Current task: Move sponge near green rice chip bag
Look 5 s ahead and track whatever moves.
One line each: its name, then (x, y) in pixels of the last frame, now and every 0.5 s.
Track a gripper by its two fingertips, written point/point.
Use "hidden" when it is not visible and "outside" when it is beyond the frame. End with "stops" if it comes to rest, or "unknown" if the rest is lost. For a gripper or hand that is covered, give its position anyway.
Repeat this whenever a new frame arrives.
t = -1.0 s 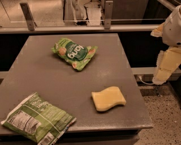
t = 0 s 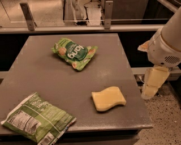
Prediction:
yellow sponge: (108, 98) (108, 98) (108, 98) (108, 98) (108, 99) (108, 100) (108, 100) (108, 96) (107, 85) (108, 69) (107, 59)
robot gripper: (146, 98)/(139, 49) (135, 109)/(125, 60) (128, 115)/(116, 68) (122, 117)/(111, 74) (118, 111)/(111, 82) (116, 106)/(111, 88) (116, 106)/(111, 89) (116, 102)/(111, 86) (115, 89)/(111, 75) (116, 73)/(112, 60) (114, 64)/(111, 52)

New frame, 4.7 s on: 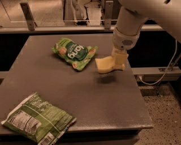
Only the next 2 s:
yellow sponge: (109, 64) (106, 57) (104, 56) (102, 58) (100, 60)
robot gripper: (117, 68)/(113, 56) (113, 61)/(110, 50) (109, 61)/(108, 48) (106, 64)/(106, 50) (104, 67)/(104, 51)

